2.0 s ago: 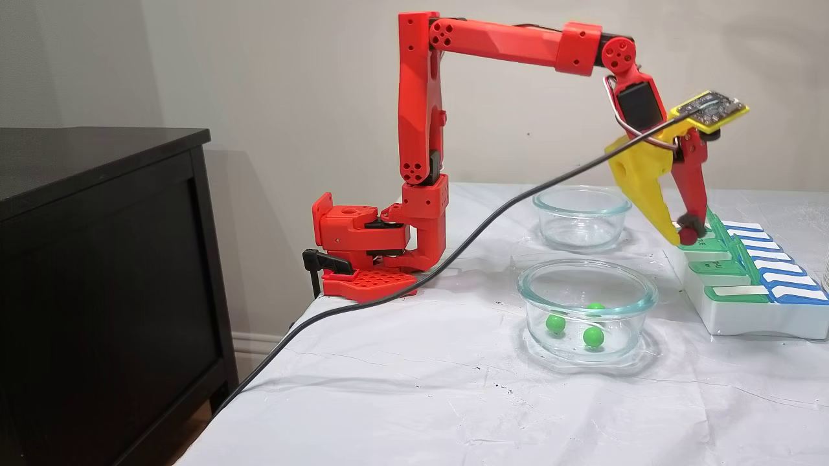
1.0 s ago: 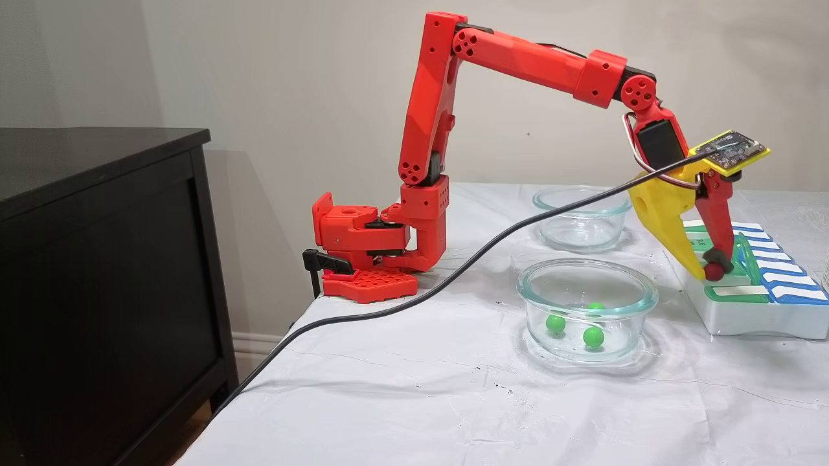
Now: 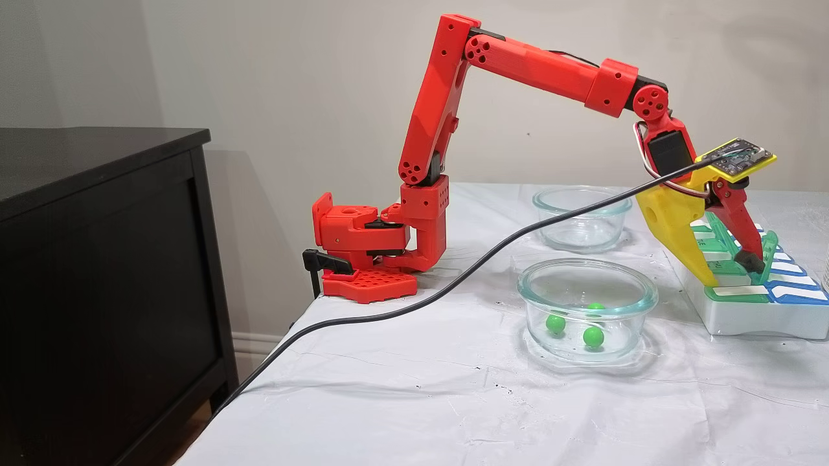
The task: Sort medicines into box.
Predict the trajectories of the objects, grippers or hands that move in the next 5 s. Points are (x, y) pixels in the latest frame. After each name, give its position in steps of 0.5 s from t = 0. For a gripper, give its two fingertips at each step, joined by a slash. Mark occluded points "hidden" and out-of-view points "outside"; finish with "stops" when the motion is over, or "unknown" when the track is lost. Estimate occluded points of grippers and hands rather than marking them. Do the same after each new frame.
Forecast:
green ball: (596, 311) (596, 311) (596, 311) (596, 311) (596, 311) (596, 311) (596, 311) (593, 310) (588, 310) (566, 308) (564, 308)
yellow and red gripper: (714, 286)/(756, 271) (649, 268)/(665, 267) (611, 255)/(629, 255) (583, 267)/(616, 266) (567, 277)/(609, 276) (568, 283)/(610, 282) (569, 290)/(609, 289) (563, 300)/(599, 298) (556, 311)/(590, 308) (545, 313)/(579, 309) (550, 314)/(573, 308)

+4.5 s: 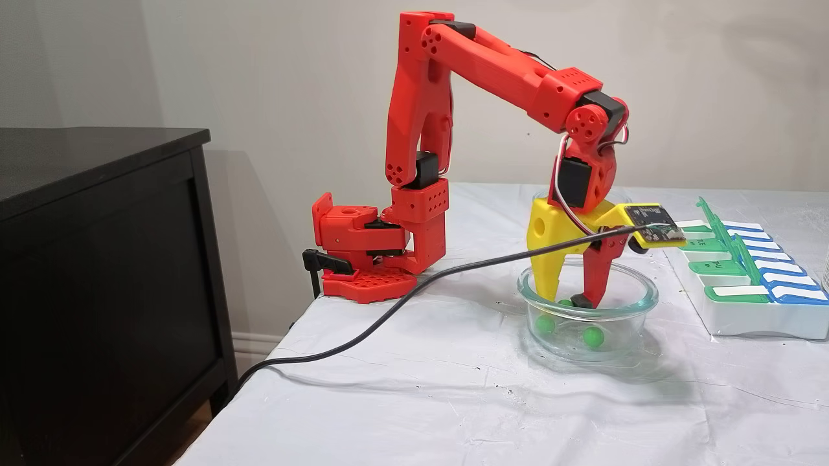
green ball: (566, 308) (564, 308) (576, 297) (597, 278) (619, 258) (643, 236) (666, 214) (679, 213) (689, 217) hidden hidden
yellow and red gripper: (545, 313)/(579, 309) (550, 314)/(573, 308) (566, 304)/(586, 299) (589, 287)/(611, 284) (612, 268)/(635, 264) (637, 246)/(658, 240) (662, 224)/(682, 215) (675, 224)/(694, 213) (683, 228)/(703, 218) (670, 233)/(698, 218) (645, 224)/(671, 212)

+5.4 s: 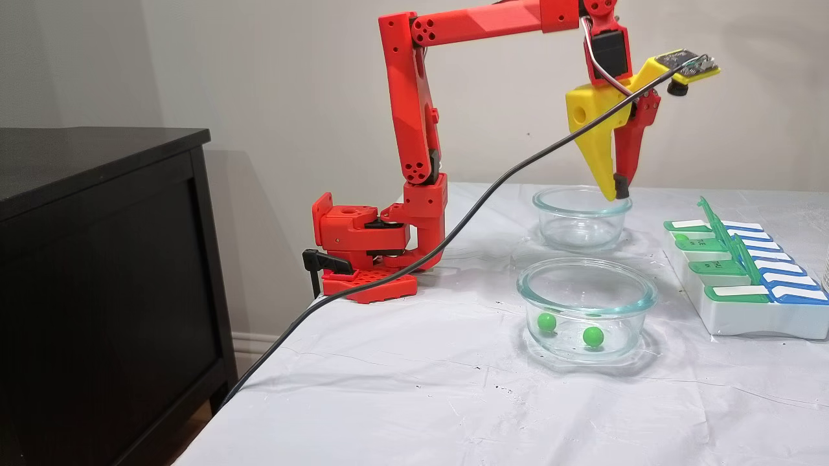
yellow and red gripper: (611, 201)/(623, 198) (583, 224)/(596, 223) (544, 268)/(574, 264) (550, 283)/(581, 278) (543, 295)/(572, 289) (540, 308)/(560, 303) (538, 319)/(557, 305) (539, 325)/(557, 311) (540, 330)/(557, 316) (551, 323)/(567, 311) (576, 299)/(593, 291)

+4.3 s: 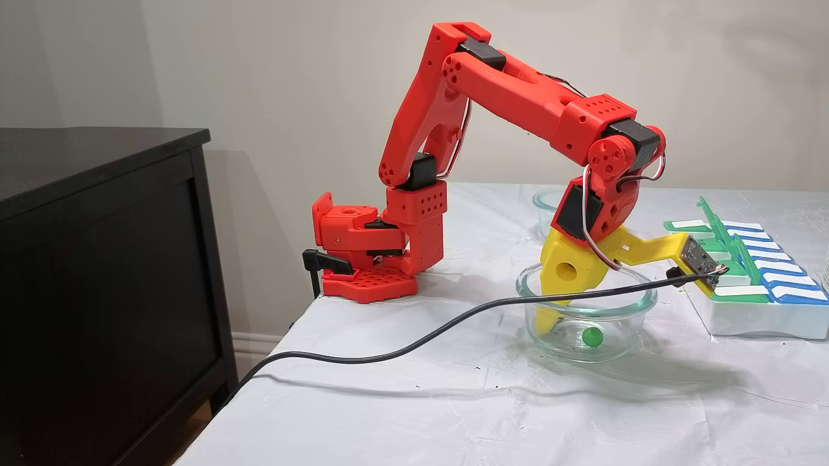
green ball: hidden hidden hidden (627, 252) (653, 238) (679, 224) (687, 229) (691, 239) hidden hidden hidden
yellow and red gripper: (540, 333)/(557, 320) (566, 309)/(583, 299) (592, 285)/(609, 278) (618, 263)/(635, 258) (645, 249)/(663, 241) (672, 235)/(690, 223) (681, 240)/(699, 228) (685, 251)/(704, 238) (680, 253)/(698, 242) (670, 249)/(685, 241) (660, 245)/(672, 241)

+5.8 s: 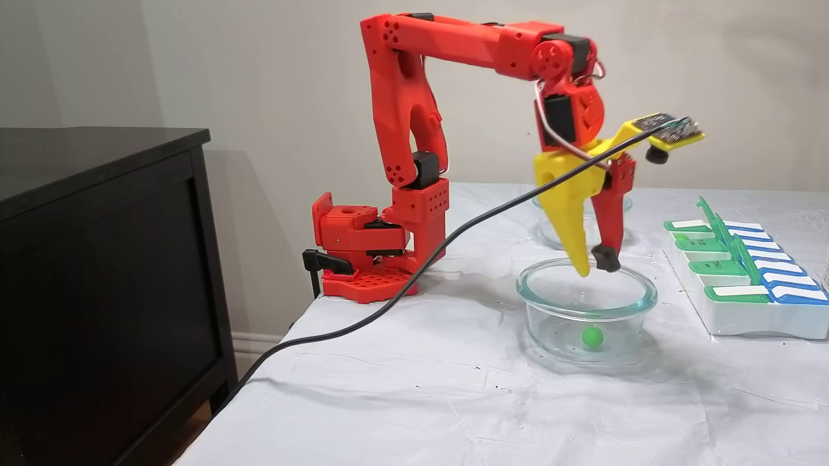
green ball: (593, 337) (593, 337) (593, 337) (593, 337) (593, 337) (594, 337) (595, 337) (595, 338) (616, 268) (677, 238) (717, 256)
yellow and red gripper: (584, 276)/(610, 271) (587, 299)/(623, 288) (579, 316)/(612, 308) (580, 335)/(611, 326) (583, 348)/(615, 339) (590, 352)/(618, 344) (591, 351)/(618, 343) (589, 351)/(611, 345) (610, 282)/(632, 274) (671, 252)/(692, 241) (713, 269)/(734, 258)

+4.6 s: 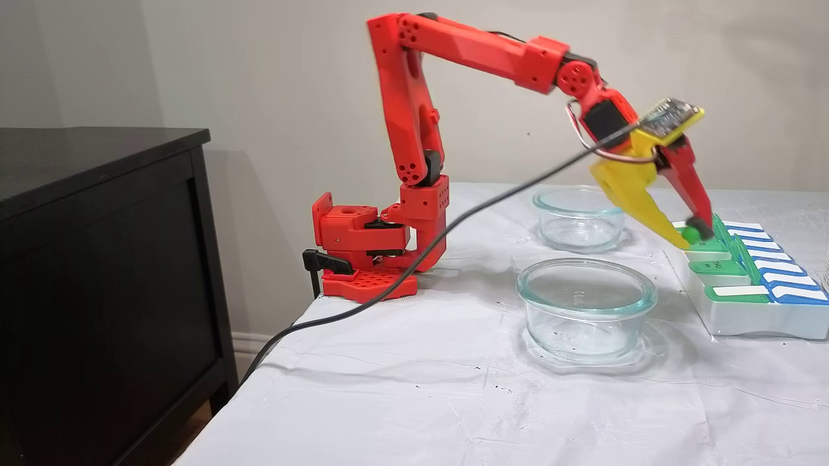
green ball: (690, 234) (724, 261) hidden hidden hidden hidden hidden hidden hidden hidden hidden
green pill box lid: (710, 215) (710, 215) (710, 215) (710, 215) (710, 215) (710, 215) (710, 215) (703, 222) (691, 232) stops
yellow and red gripper: (685, 249)/(706, 237) (720, 274)/(742, 263) (722, 276)/(745, 263) (715, 252)/(738, 239) (712, 171)/(721, 163) (719, 182)/(729, 176) (722, 194)/(731, 188) (717, 212)/(726, 205) (709, 234)/(716, 228) stops

